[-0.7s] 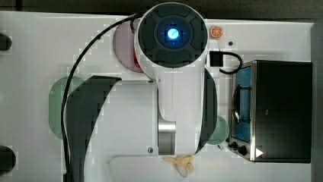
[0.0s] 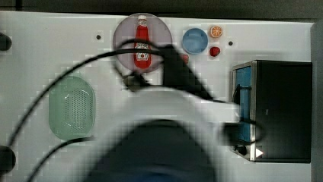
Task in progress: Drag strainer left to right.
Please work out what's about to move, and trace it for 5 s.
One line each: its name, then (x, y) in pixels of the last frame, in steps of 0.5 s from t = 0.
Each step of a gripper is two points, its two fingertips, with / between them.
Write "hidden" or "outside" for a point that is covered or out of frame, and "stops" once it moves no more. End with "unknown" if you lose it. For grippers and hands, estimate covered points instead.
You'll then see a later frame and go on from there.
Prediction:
green oval strainer: (72, 108) (72, 108) (72, 108) (72, 108) (72, 108) (72, 109) (77, 109) (93, 107) (118, 107) (140, 107) (157, 108)
gripper: (166, 119)/(138, 87) (70, 126)/(49, 99) (45, 129)/(35, 101) (63, 127)/(62, 104) (77, 114)/(78, 93) (85, 120)/(86, 100) (89, 117)/(90, 97) (109, 117)/(111, 97) (133, 116)/(133, 96) (156, 115)/(156, 95) (173, 115)/(172, 95)

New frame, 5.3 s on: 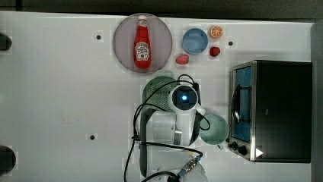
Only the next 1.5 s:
green oval strainer: (164, 108) (171, 109) stops
gripper: (179, 116)/(178, 96) (185, 118)/(182, 98) (167, 112)/(157, 90) (172, 121)/(152, 97)

